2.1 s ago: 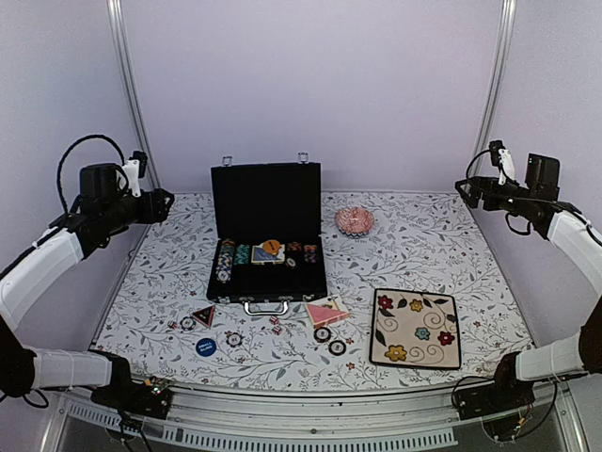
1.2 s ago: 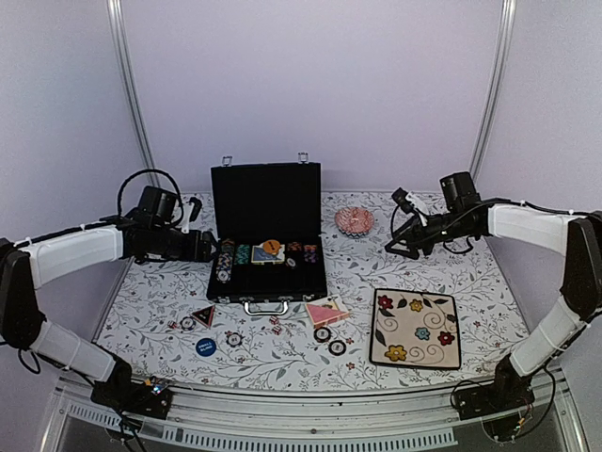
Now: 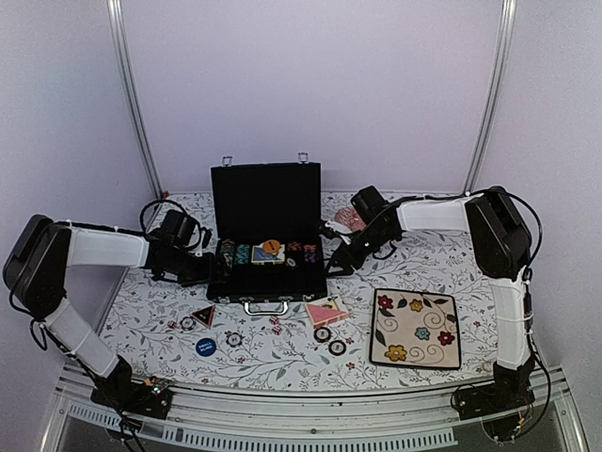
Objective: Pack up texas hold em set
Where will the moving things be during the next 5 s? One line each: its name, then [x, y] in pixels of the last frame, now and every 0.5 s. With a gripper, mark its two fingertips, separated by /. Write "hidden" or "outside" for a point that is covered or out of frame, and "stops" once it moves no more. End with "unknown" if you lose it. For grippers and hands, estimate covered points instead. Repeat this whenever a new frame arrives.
pink card deck: [326, 312] [326, 312] [326, 312] [326, 312] [326, 312] [326, 312] [327, 312] [330, 312] [333, 312] [334, 312] [336, 302]
robot's left gripper: [207, 279]/[232, 276] [212, 288]/[236, 285] [209, 292]/[233, 290] [198, 277]/[227, 274] [264, 247]/[286, 260] [311, 285]/[324, 302] [313, 297]/[326, 316] [324, 299]/[336, 317] [328, 300]/[342, 320] [329, 300]/[346, 319] [327, 304]/[341, 321]
robot's right gripper: [326, 275]/[333, 265] [318, 275]/[325, 267] [314, 272]/[320, 266] [318, 260]/[326, 250] [386, 229]/[391, 215] [421, 243]/[428, 228] [421, 244]/[427, 230] stops

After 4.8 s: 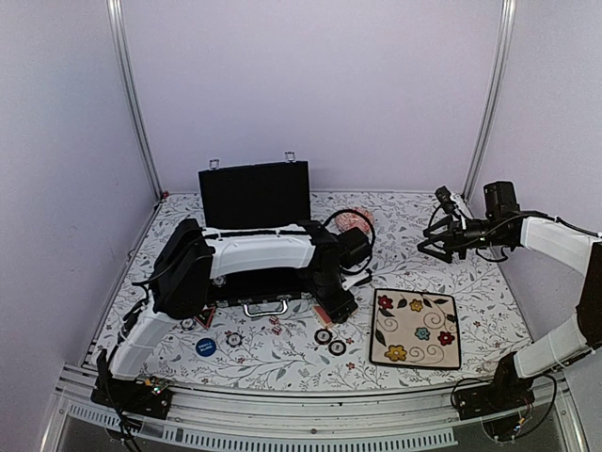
pink card deck: [334, 312] [338, 290] [287, 262] [264, 261] [261, 269] [260, 276] [262, 278] stops
robot's left gripper: [327, 302]/[343, 322] [335, 292]/[349, 310] [268, 253]/[279, 275] [260, 250]/[267, 271] [257, 258]/[261, 280] [257, 266]/[262, 288] [262, 269]/[265, 291] [260, 243]/[265, 270] [265, 244]/[269, 252] [268, 266]/[272, 274] [273, 248]/[282, 266]

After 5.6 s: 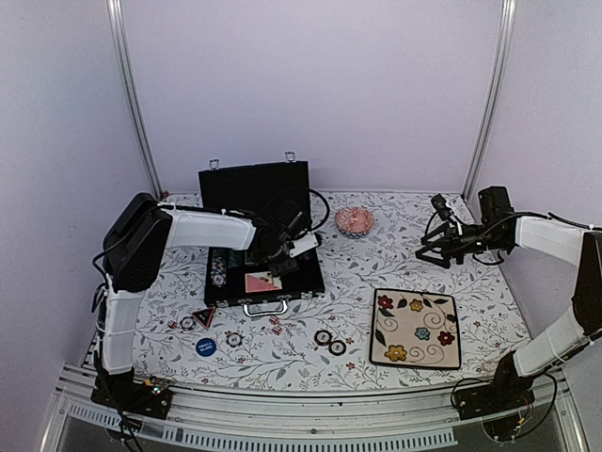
robot's left gripper: [278, 246]/[285, 266] [278, 234]/[284, 255] [283, 217]/[290, 237] [281, 217]/[289, 239] [280, 233]/[285, 256] [284, 233]/[287, 255] [283, 220]/[287, 242] [279, 215]/[284, 238] [316, 246]/[323, 270] [320, 324]/[321, 347] [323, 330]/[323, 350]

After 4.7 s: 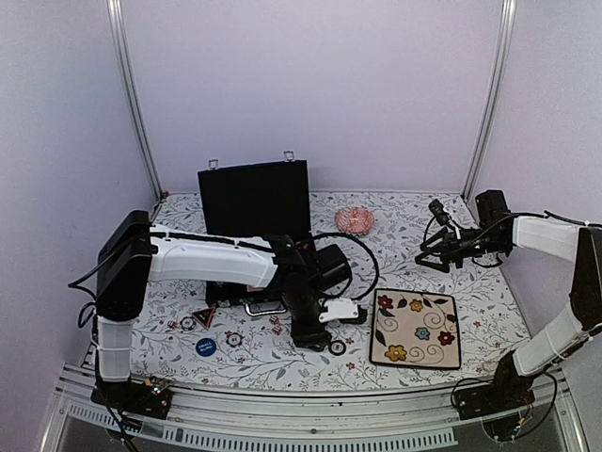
robot's left gripper: [320, 328]/[321, 350] [324, 329]/[323, 348] [324, 326]/[324, 343] [323, 328]/[323, 341] [337, 329]/[336, 342] [337, 338]/[336, 351] [340, 341]/[339, 358] [339, 337]/[338, 358] [339, 342]/[338, 357] [342, 338]/[341, 352] [332, 285]/[335, 299]

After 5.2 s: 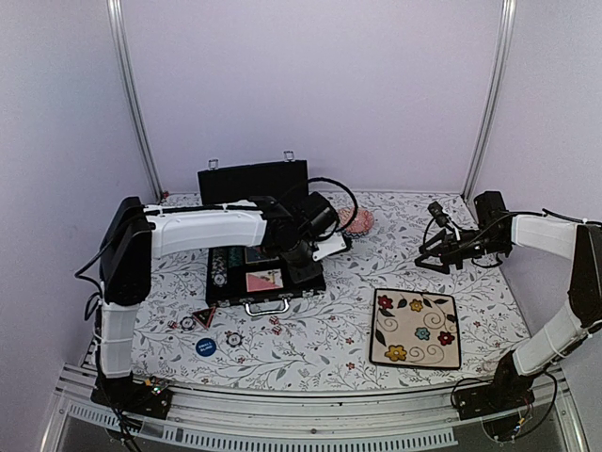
robot's left gripper: [307, 262]/[312, 274] [283, 243]/[289, 254] [281, 240]/[287, 251] [283, 237]/[291, 251] [283, 222]/[294, 241] [274, 221]/[287, 240] [273, 235]/[285, 255] [273, 229]/[285, 249] [275, 228]/[286, 248] [297, 233]/[307, 255] [295, 233]/[304, 255]

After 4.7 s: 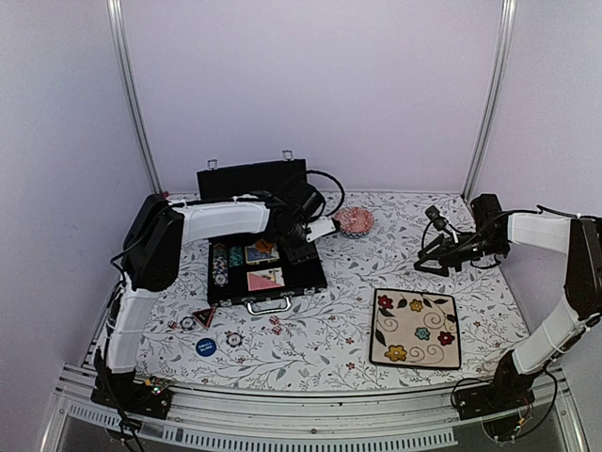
robot's left gripper: [298, 236]/[307, 258] [294, 225]/[303, 246] [290, 221]/[300, 241] [281, 199]/[296, 220] [226, 249]/[244, 263] [183, 294]/[208, 302] [189, 306]/[215, 312] [187, 312]/[215, 317] [190, 311]/[220, 315] [191, 312]/[218, 315] [188, 314]/[215, 318]

